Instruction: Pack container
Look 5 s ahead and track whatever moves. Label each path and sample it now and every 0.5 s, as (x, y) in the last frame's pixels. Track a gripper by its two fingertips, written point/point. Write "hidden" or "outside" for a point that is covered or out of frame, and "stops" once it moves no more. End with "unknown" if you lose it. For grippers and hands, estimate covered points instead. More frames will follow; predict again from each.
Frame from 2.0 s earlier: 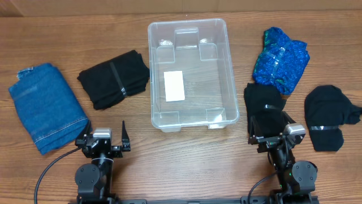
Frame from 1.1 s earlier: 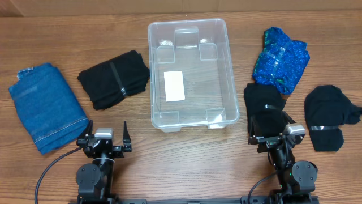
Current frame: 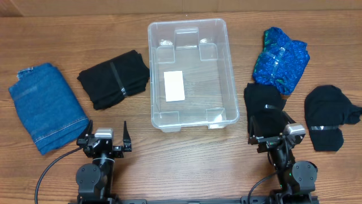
blue sequined garment: (281, 61) (281, 61) (281, 61) (281, 61) (281, 61) (280, 61) (280, 61) (280, 60) (284, 50) (269, 33) (211, 33)
robot's right gripper: (253, 117)/(282, 112) (257, 114)/(286, 107) (275, 53)/(310, 56) (321, 13)/(353, 25) (307, 33)/(333, 45) (289, 51)/(312, 62) (285, 64)/(305, 74) (289, 68)/(296, 71) (294, 48)/(294, 48) (286, 23)/(287, 23) (210, 31)/(211, 32)

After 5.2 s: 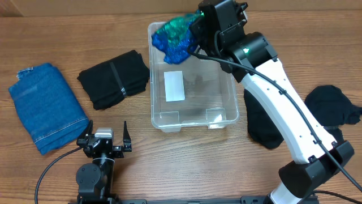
blue sequined garment: (184, 35) (184, 37) (186, 35) (189, 45) (189, 50) stops
robot's right gripper: (200, 26)/(201, 27) (194, 33)/(194, 34) (191, 34)/(194, 39) (186, 40)/(206, 56) (189, 62)/(214, 66) (202, 32)/(202, 32) (200, 27)/(200, 27) (201, 40)/(201, 40) (208, 71)/(208, 71) (174, 103)/(174, 103) (164, 112)/(164, 112)

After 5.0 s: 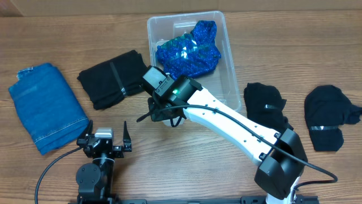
narrow black taped garment: (266, 115) (266, 115) (266, 115) (266, 115) (266, 115) (266, 115) (266, 115) (266, 115) (268, 109) (275, 92) (265, 74)
robot's right gripper: (164, 112)/(164, 112) (164, 108)/(164, 108) (165, 109)/(165, 109) (158, 112)/(158, 112) (161, 109)/(161, 109) (276, 60)/(280, 61) (296, 99)/(302, 103) (270, 111)/(294, 125) (263, 125)/(277, 134) (271, 122)/(274, 124) (274, 77)/(278, 79)

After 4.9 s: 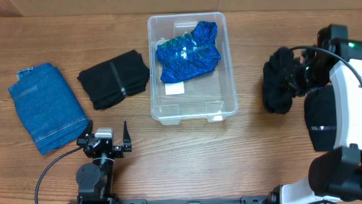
narrow black taped garment: (281, 80) (222, 55) (181, 77) (176, 81) (173, 90) (173, 92) stops
robot's right gripper: (279, 88)/(282, 90) (222, 68)/(225, 69) (179, 88)/(182, 89) (176, 89)/(179, 90) (168, 100)/(171, 100) (163, 105)/(184, 106) (171, 97)/(193, 92) (181, 92)/(182, 92) (184, 106)/(185, 106) (178, 90)/(179, 90) (192, 68)/(194, 68)

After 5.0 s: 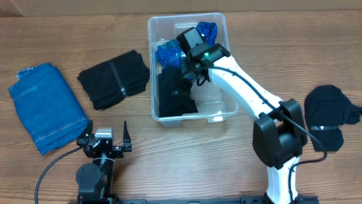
wide black taped garment: (329, 116) (329, 116) (329, 116) (329, 116) (329, 116) (329, 116) (329, 116) (327, 117) (324, 115) (310, 89) (248, 70)
robot's right gripper: (193, 69)/(194, 69) (189, 82)/(190, 82) (181, 87)/(182, 87) (193, 78)/(197, 77) (289, 37)/(301, 41) outside (345, 92)/(361, 114) (329, 102)/(344, 122) (330, 109)/(331, 110) (322, 77)/(322, 78) (248, 56)/(249, 57)

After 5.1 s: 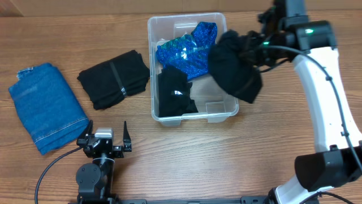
wide black taped garment: (234, 66) (211, 64) (202, 70) (204, 82) (205, 88) stops
robot's right gripper: (235, 56)/(236, 56) (203, 46)/(204, 47) (210, 63)/(211, 63) (211, 75)/(212, 76) (199, 70)/(222, 81) (199, 69)/(222, 67) (207, 65)/(207, 65) (209, 83)/(209, 83) (206, 62)/(206, 62) (202, 75)/(202, 75) (198, 60)/(202, 59)

